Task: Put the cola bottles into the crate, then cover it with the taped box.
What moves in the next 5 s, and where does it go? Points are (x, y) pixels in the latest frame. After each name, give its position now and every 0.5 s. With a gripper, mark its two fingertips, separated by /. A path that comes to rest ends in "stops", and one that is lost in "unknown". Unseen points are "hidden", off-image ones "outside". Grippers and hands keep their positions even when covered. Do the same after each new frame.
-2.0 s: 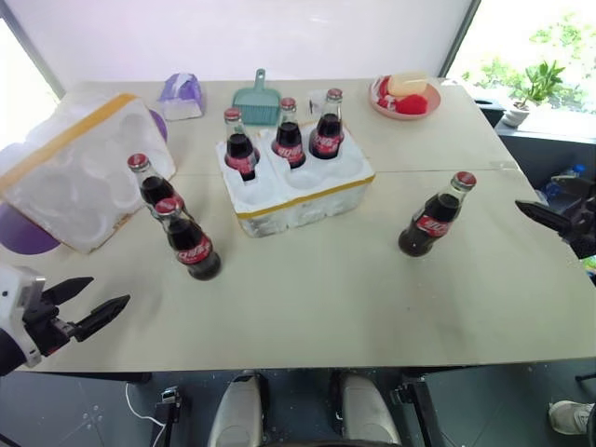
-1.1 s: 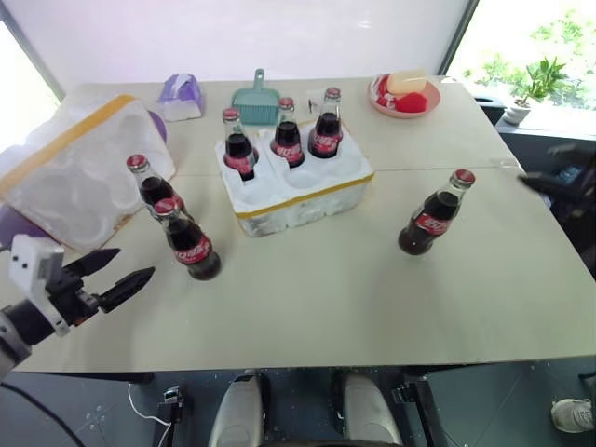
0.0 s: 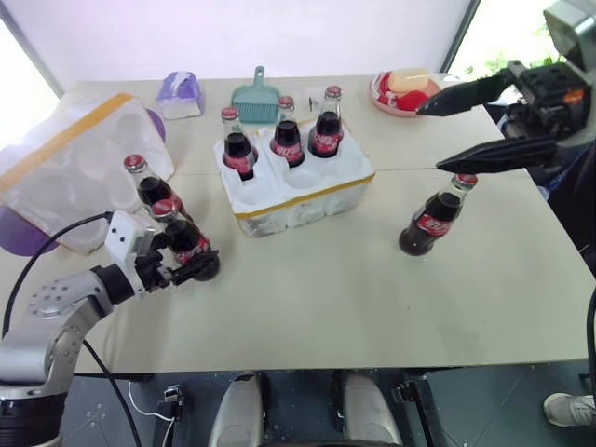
glass cola bottle: (190, 243) (235, 200) (293, 143) (311, 147) (316, 159) stops
glass cola bottle: (159, 199) (161, 198) (164, 196) (169, 194) (171, 193) (168, 194) (166, 196) (168, 195) (156, 196) (197, 113) (257, 158)
white foam box with yellow tape: (80, 170) (82, 169) (83, 166) (88, 164) (90, 164) (87, 165) (84, 167) (84, 167) (84, 167) (84, 167) (88, 163)
left gripper: (184, 233)/(219, 251) (234, 193)/(262, 208) (297, 142)/(319, 155) (315, 151)/(334, 167) (274, 162)/(304, 183) (203, 185)/(238, 202) (131, 207)/(173, 221) (156, 189)/(192, 206) (157, 190)/(183, 204) (205, 119)/(230, 136) (258, 162)/(278, 182)
right gripper: (415, 112)/(435, 166) (414, 116)/(431, 170) (413, 121)/(424, 173) (409, 124)/(416, 176) (404, 127)/(410, 177) (398, 130)/(405, 179) (392, 133)/(399, 182) (396, 129)/(401, 178) (395, 131)/(399, 180) (391, 130)/(395, 180) (394, 141)/(396, 188)

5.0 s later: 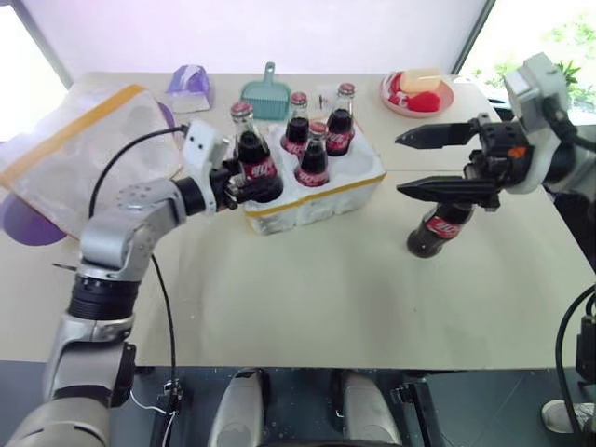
glass cola bottle: (257, 158) (257, 173) (263, 173) (262, 174) (263, 175) (261, 175) (256, 175) stops
glass cola bottle: (445, 220) (442, 219) (443, 219) (442, 219) (442, 220) (437, 197) (415, 113) (367, 122) (337, 149) (347, 149) (347, 149)
white foam box with yellow tape: (88, 163) (86, 164) (88, 164) (88, 166) (88, 168) (86, 168) (82, 168) stops
left gripper: (258, 162)/(278, 182) (250, 155)/(277, 181) (248, 157)/(280, 188) (264, 176)/(289, 213) (279, 189)/(297, 232) (279, 187)/(297, 229) (272, 185)/(292, 224) (268, 180)/(289, 218) (239, 173)/(265, 213) (128, 170)/(159, 210) outside
right gripper: (394, 141)/(396, 188) (403, 137)/(402, 184) (436, 153)/(425, 189) (455, 187)/(433, 209) (466, 216)/(434, 224) (435, 194)/(404, 202) (400, 115)/(377, 127) (361, 123)/(337, 138) (352, 137)/(326, 162) (408, 119)/(392, 152) (406, 95)/(411, 149)

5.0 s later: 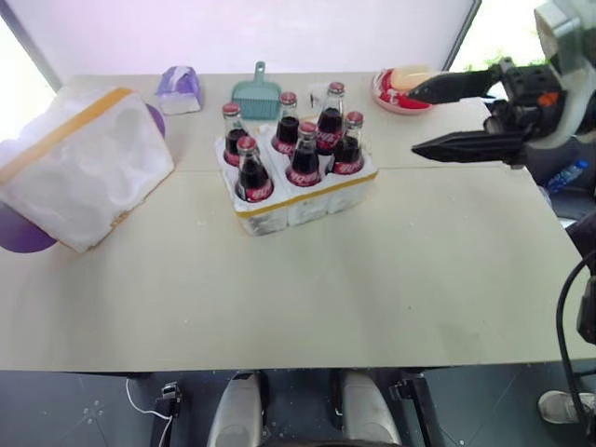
white foam box with yellow tape: (77, 168) (77, 168) (84, 126) (93, 75) (196, 46) (286, 66) (299, 81) (311, 83) (290, 94) (306, 103) (309, 109)
left gripper: outside outside (30, 190)/(39, 203) (39, 147)/(46, 160) (133, 105)/(138, 117) (205, 90)/(209, 101) (214, 97)/(217, 108) (224, 98)/(227, 109) (214, 126)/(217, 137) (228, 112)/(231, 123) (230, 123)/(232, 133)
right gripper: (406, 95)/(411, 149) (404, 95)/(410, 155) (411, 105)/(414, 161) (418, 114)/(416, 166) (423, 125)/(416, 169) (425, 129)/(414, 169) (427, 138)/(415, 177) (429, 153)/(415, 191) (427, 155)/(412, 191) (426, 154)/(412, 189) (426, 150)/(412, 185)

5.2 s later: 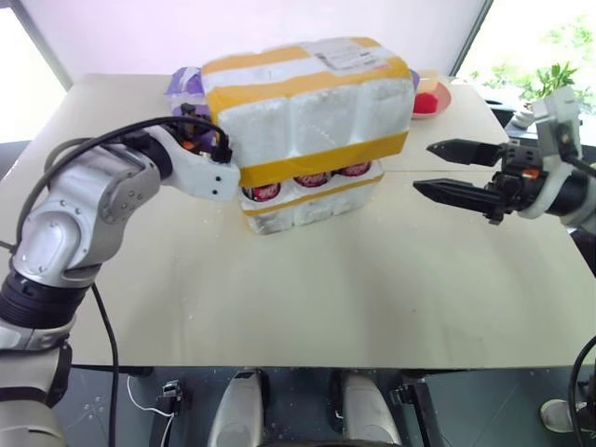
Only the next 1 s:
white foam box with yellow tape: (308, 111) (302, 127) (296, 137)
left gripper: (228, 130)/(231, 141) (210, 137)/(219, 165) (162, 159)/(184, 195)
right gripper: (426, 148)/(413, 183) (425, 150)/(412, 185) (437, 158)/(423, 190)

